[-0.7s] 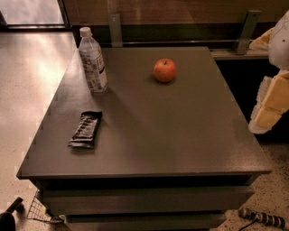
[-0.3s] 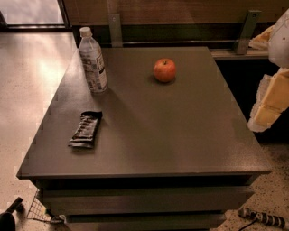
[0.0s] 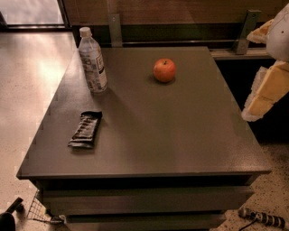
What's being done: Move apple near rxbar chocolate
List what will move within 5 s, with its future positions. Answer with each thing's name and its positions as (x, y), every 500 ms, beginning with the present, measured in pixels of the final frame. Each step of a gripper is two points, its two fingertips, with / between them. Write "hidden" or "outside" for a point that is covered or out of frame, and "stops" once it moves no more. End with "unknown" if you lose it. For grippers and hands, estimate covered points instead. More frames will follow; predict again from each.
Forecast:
robot gripper: (246, 117)/(248, 37) (214, 89)/(229, 24) (197, 75)/(219, 18) (188, 68)/(213, 15) (179, 68)/(205, 19) (166, 74)/(189, 32) (158, 80)/(180, 44) (155, 85)/(174, 55) (153, 83)/(166, 63) (152, 82)/(163, 64) (151, 81)/(162, 64)

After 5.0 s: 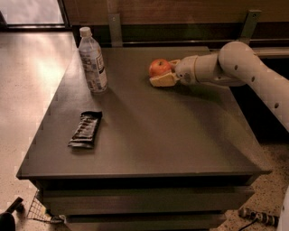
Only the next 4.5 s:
red apple: (160, 70) (158, 66) (158, 66) (156, 74) (143, 104) (128, 130) (123, 134) (122, 135) stops
robot gripper: (151, 81)/(162, 64) (149, 78)/(161, 59) (149, 79)/(161, 58) (146, 89)/(159, 65) (133, 120)/(145, 94) (119, 148)/(130, 118) (114, 152)/(125, 121) (113, 152)/(124, 122) (114, 163)/(127, 116) (116, 173)/(131, 109)

